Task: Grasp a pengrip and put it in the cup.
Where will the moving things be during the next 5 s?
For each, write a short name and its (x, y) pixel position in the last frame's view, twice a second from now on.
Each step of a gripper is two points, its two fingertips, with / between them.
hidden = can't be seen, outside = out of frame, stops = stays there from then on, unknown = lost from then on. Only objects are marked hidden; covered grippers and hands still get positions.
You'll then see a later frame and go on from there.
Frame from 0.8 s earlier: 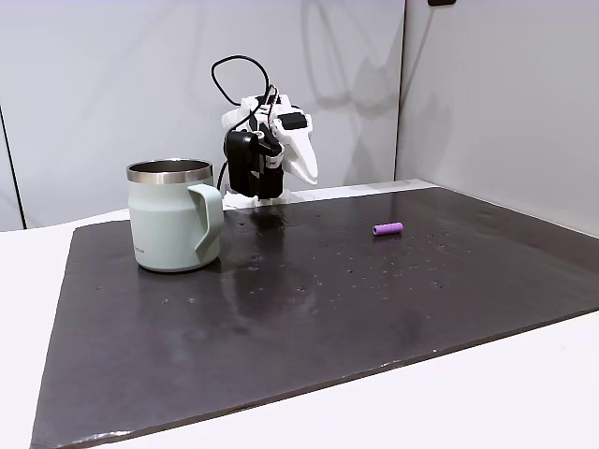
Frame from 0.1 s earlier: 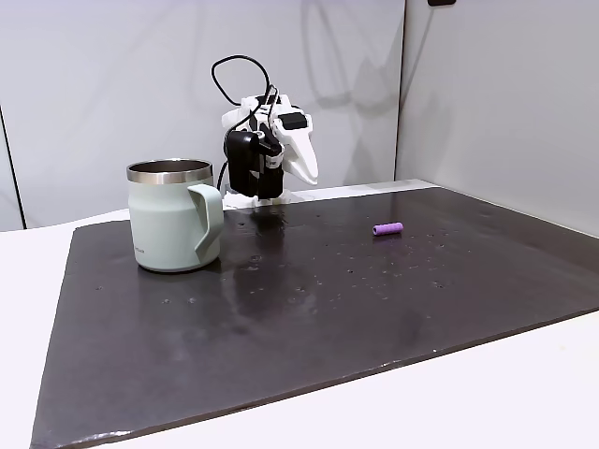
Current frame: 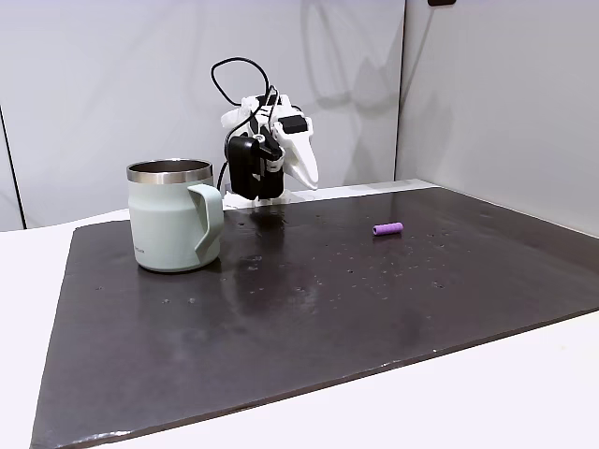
purple pen grip: (387, 228) (387, 228) (387, 228) (387, 228) (387, 228) (387, 228) (387, 228) (384, 224) (402, 133) (330, 108) (215, 102)
white robot gripper: (316, 183)/(314, 189) (340, 148)/(337, 155) (363, 132)/(356, 138) (378, 157)/(370, 159) (385, 201)/(377, 194) (388, 224)/(380, 213) (391, 240)/(383, 227) (384, 229)/(382, 225) (405, 136)/(396, 133) (330, 110)/(325, 106) (212, 104)/(216, 100)

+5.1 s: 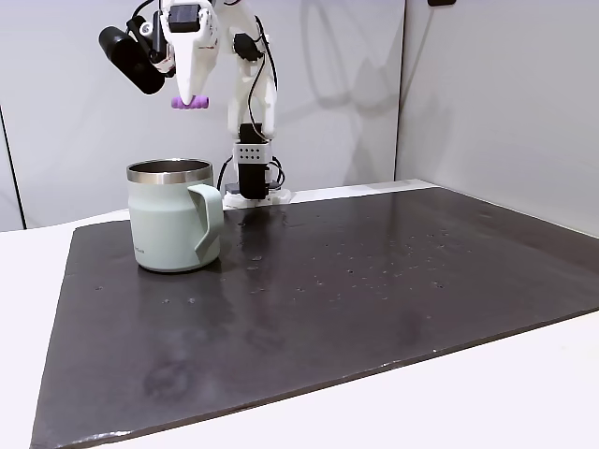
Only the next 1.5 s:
white robot gripper: (186, 104)/(192, 100) (153, 92)/(178, 116) (133, 84)/(171, 126) (132, 81)/(173, 127)

